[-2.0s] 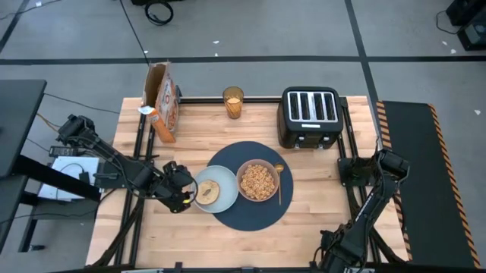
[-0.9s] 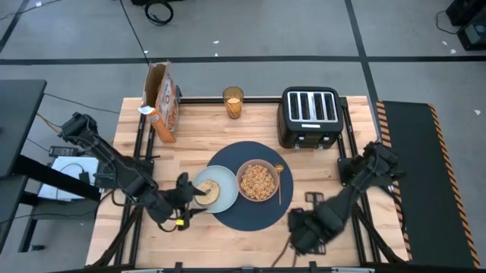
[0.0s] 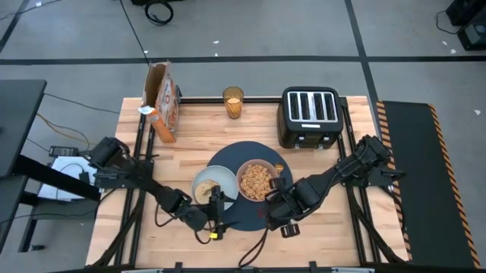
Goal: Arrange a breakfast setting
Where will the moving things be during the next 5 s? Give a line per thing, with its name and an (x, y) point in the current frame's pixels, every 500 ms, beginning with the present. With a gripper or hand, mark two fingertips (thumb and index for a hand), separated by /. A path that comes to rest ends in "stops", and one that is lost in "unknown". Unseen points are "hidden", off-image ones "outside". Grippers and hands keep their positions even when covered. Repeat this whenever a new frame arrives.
red apple: hidden (251, 206) (250, 206) (253, 212) (256, 218) (256, 220) (255, 218) (254, 217) stops
robot's left gripper: (239, 201)/(241, 221) (248, 196)/(249, 217) (251, 195)/(252, 215) (243, 210)/(242, 231) (240, 216)/(239, 237) (246, 216)/(244, 236) (248, 211)/(246, 231) (248, 221)/(247, 229) (249, 214)/(247, 235) (250, 206)/(251, 228) (254, 209)/(254, 232)
robot's right gripper: (276, 210)/(276, 209) (257, 207)/(257, 206) (247, 206)/(247, 205) (254, 213)/(254, 212) (260, 218)/(260, 217) (260, 219)/(260, 218) (259, 217)/(259, 216) (259, 217)/(259, 216) (259, 217)/(259, 216) (257, 218)/(257, 217) (253, 216)/(253, 215)

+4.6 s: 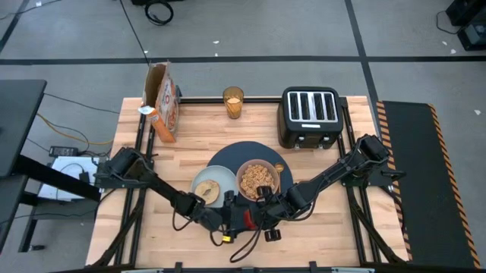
red apple: (252, 218) (251, 218) (249, 219) (240, 203) (231, 186) (228, 179) stops
robot's left gripper: (250, 206)/(251, 228) (256, 210)/(255, 232) (256, 210)/(256, 230) (247, 199)/(251, 219) (227, 179)/(237, 195) (221, 162)/(234, 174) (223, 165)/(236, 177) (223, 168)/(236, 181) (225, 168)/(237, 183) (225, 167)/(237, 183) (229, 159)/(240, 177)
robot's right gripper: (256, 217)/(256, 217) (253, 216)/(253, 215) (253, 218)/(253, 216) (251, 219)/(250, 208) (257, 221)/(256, 209) (260, 226)/(259, 214) stops

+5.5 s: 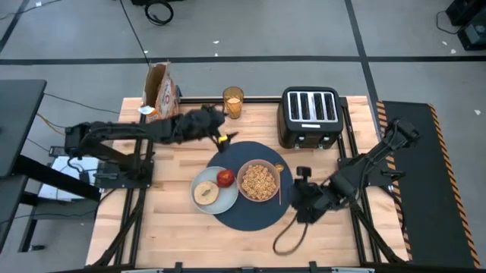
amber glass of juice: (233, 102) (233, 102) (233, 102) (233, 102) (233, 102) (232, 102) (232, 102) (233, 116) (234, 131) (234, 142) (233, 142)
human hand: outside outside outside outside (197, 266)/(207, 249) (198, 268)/(208, 255) (200, 270)/(210, 262) outside outside outside outside
robot's left gripper: (229, 116)/(239, 133) (216, 93)/(228, 108) (214, 94)/(226, 108) (220, 90)/(231, 105) (230, 95)/(231, 110) (234, 97)/(235, 110) (233, 104)/(234, 105) (238, 110)/(238, 110) (235, 138)/(235, 139) (236, 148)/(236, 149) (232, 146)/(231, 147)
robot's right gripper: (286, 200)/(286, 190) (283, 164)/(282, 156) (271, 167)/(270, 159) (274, 164)/(274, 156) (274, 166)/(275, 157) stops

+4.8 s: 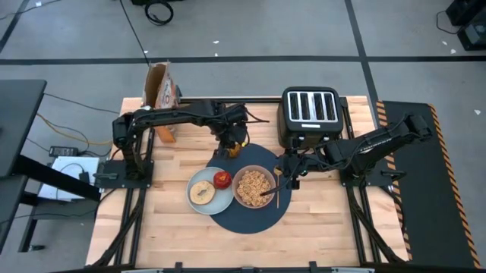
robot's left gripper: (235, 147)/(234, 148) (233, 144)/(233, 145) (230, 146)/(230, 148) (230, 146)/(229, 148) (230, 147)/(229, 153) (230, 147)/(228, 155) (230, 136)/(228, 145) (209, 131)/(209, 140) (189, 142)/(189, 148) (188, 152)/(187, 158) (190, 150)/(189, 156)
robot's right gripper: (276, 167)/(277, 159) (277, 169)/(277, 160) (276, 167)/(276, 159) (275, 165)/(276, 156) (275, 166)/(276, 155) (275, 167)/(276, 156) (260, 156)/(259, 146) (266, 150)/(266, 142) (293, 150)/(292, 148) (298, 149)/(298, 147) (301, 153)/(301, 151)

